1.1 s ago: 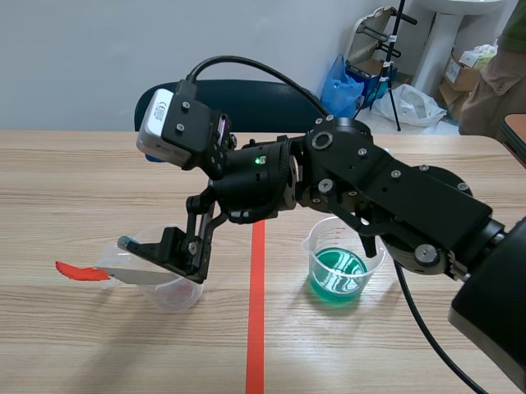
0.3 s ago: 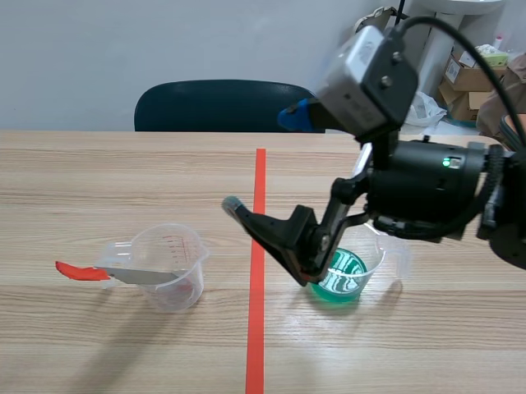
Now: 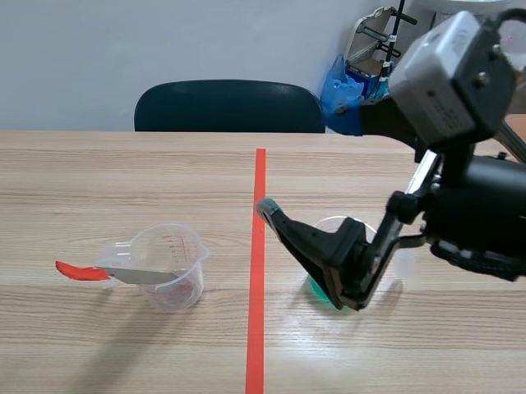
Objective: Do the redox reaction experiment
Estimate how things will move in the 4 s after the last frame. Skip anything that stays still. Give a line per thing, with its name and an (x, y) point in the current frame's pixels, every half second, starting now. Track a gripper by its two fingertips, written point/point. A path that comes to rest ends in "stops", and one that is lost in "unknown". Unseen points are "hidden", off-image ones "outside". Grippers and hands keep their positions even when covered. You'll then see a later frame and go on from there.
robot's right gripper: (272, 202)/(336, 122) (320, 202)/(397, 132) (343, 194)/(423, 126) (344, 201)/(423, 129) (345, 208)/(422, 134) stops

